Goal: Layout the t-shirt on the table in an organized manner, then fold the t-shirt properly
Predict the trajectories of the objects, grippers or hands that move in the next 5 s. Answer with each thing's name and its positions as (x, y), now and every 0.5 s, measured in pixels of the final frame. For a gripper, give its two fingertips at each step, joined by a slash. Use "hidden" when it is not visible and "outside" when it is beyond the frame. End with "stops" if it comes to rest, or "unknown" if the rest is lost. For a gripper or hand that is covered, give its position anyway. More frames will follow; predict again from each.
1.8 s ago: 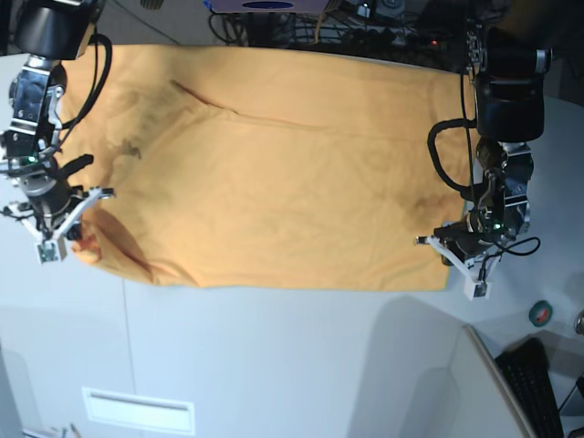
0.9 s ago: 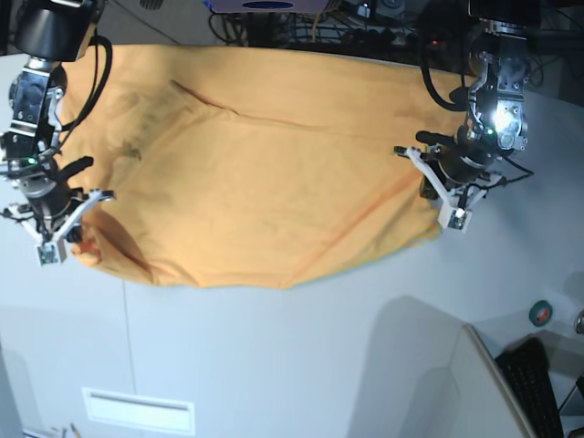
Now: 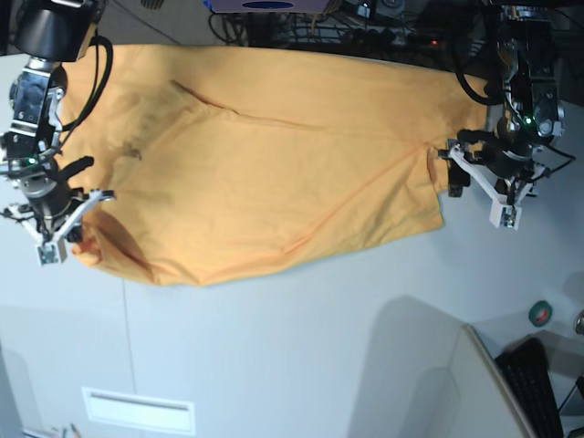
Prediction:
orange t-shirt: (259, 157) (259, 157) (259, 157) (260, 158) (261, 164) (261, 171) (262, 175) (261, 167) (263, 153) (265, 144) (265, 138)
robot's left gripper: (488, 193)/(451, 188) (466, 213)/(433, 215) (452, 214)/(421, 218) (434, 225)/(431, 226) (432, 270)/(430, 270) (427, 308)/(426, 308) (430, 331)/(429, 331) (434, 264)/(433, 263) (451, 227)/(449, 227) (450, 215)/(449, 215) (459, 215)/(457, 215)
robot's right gripper: (77, 245)/(76, 246) (76, 246)/(75, 246) (76, 245)/(75, 245) (76, 245)/(75, 245) (67, 278)/(66, 278) (66, 298)/(65, 298) (63, 297)/(62, 297) (57, 266)/(56, 266) (34, 247)/(33, 247) (44, 222)/(44, 222) (39, 206)/(38, 206)

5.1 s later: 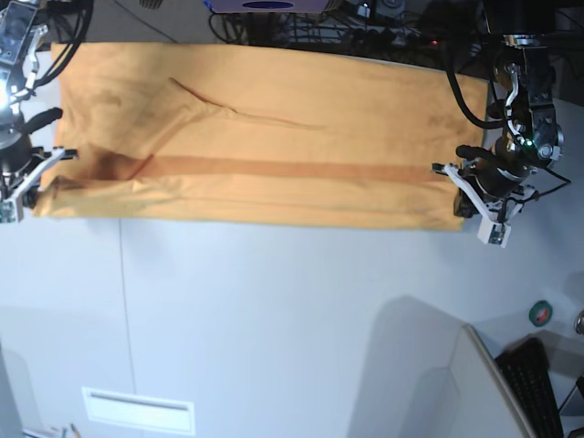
robot's left gripper: (459, 210)/(458, 210) (470, 211)/(468, 210) (468, 187)/(466, 186) (470, 164)/(469, 164) (470, 152)/(468, 151) (477, 155)/(466, 152) (526, 174)/(492, 170) (450, 136)/(450, 136) (448, 135)/(448, 135) (448, 142)/(448, 142) (485, 156)/(485, 156)
robot's right gripper: (30, 209)/(29, 209) (29, 182)/(29, 182) (27, 162)/(26, 162) (38, 136)/(37, 136) (51, 113)/(50, 113) (58, 96)/(57, 96) (72, 81)/(51, 80) (87, 148)/(87, 148) (120, 120)/(120, 120) (164, 96)/(164, 96) (108, 126)/(108, 126)

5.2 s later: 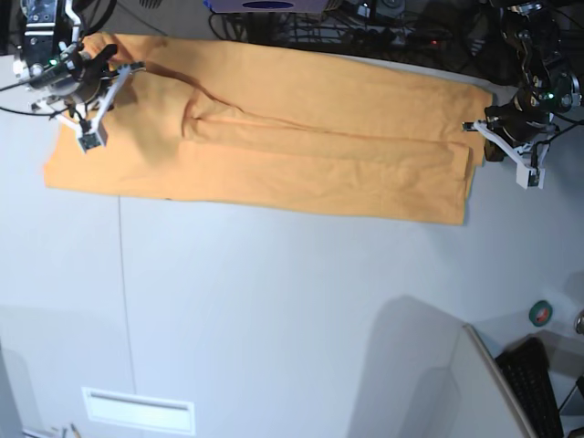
orange t-shirt: (264, 131) (263, 131) (263, 130) (255, 177) (246, 202) (245, 205) stops
robot's left gripper: (490, 155)/(490, 155) (491, 157)/(491, 157) (478, 153)/(478, 153) (450, 184)/(449, 184) (427, 238)/(426, 238) (495, 196)/(495, 196) (505, 171)/(505, 171) (505, 165)/(505, 165) (503, 160)/(503, 160) stops
robot's right gripper: (109, 112)/(109, 112) (152, 90)/(152, 90) (119, 130)/(119, 130) (111, 166)/(111, 166) (93, 199)/(93, 199) (111, 139)/(91, 145) (137, 85)/(111, 104) (132, 89)/(110, 103) (119, 101)/(119, 101) (100, 159)/(100, 159) (97, 223)/(97, 223)

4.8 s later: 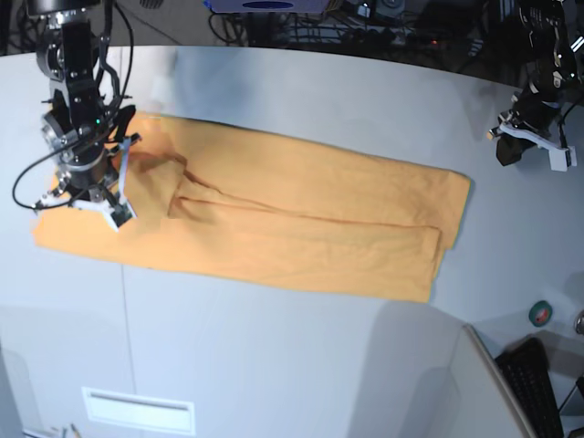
robot's right gripper: (98, 206)/(98, 206) (96, 244)/(96, 244) (105, 265)/(81, 279) (97, 188)/(96, 189) (109, 194)/(108, 194) (112, 230)/(111, 230) (91, 251)/(90, 251) (124, 162)/(123, 162) (124, 212)/(123, 212) (144, 242)/(143, 242) (107, 275)/(106, 275)

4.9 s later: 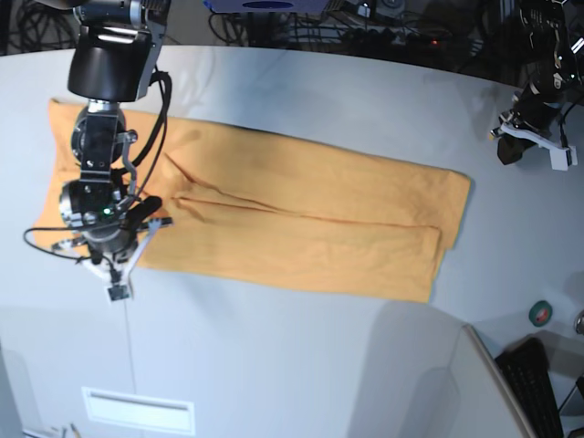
orange t-shirt: (245, 207) (245, 207) (244, 207) (244, 207) (244, 207) (244, 207) (245, 208) (248, 206) (252, 201) (244, 199) (227, 198)
robot's left gripper: (504, 159)/(504, 159) (504, 159)/(504, 159) (505, 172)/(505, 172) (538, 232)/(498, 244) (471, 237)/(433, 250) (452, 235)/(423, 243) (448, 233)/(447, 233) (470, 228)/(469, 229) (462, 235)/(460, 235) (324, 238)/(322, 237) (284, 217)/(282, 216)
robot's right gripper: (128, 260)/(127, 260) (94, 227)/(94, 227) (86, 222)/(86, 222) (90, 209)/(90, 209) (90, 203)/(89, 204) (90, 204)/(89, 204) (85, 195)/(84, 195) (62, 184)/(61, 184) (64, 185)/(64, 185) stops

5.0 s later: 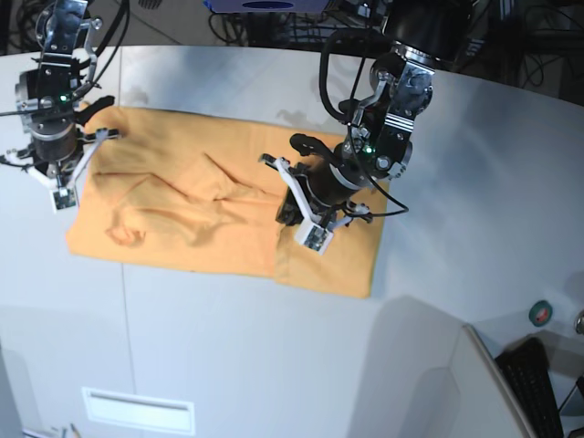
robot's left gripper: (284, 217)/(282, 216) (284, 210)/(283, 209) (288, 206)/(286, 205) (276, 201)/(274, 200) (276, 203)/(274, 201) (269, 204)/(268, 203) (270, 203)/(268, 202) (260, 221)/(212, 192) (398, 217)/(398, 217) (393, 196)/(393, 196) (373, 206)/(373, 206)
robot's right gripper: (64, 189)/(63, 189) (64, 195)/(63, 195) (65, 197)/(64, 197) (65, 197)/(64, 197) (65, 197)/(64, 197) (65, 197)/(64, 197) (65, 197)/(64, 197) (66, 197)/(65, 197) (165, 222)/(164, 222) (252, 283)/(251, 283) (271, 225)/(270, 225)

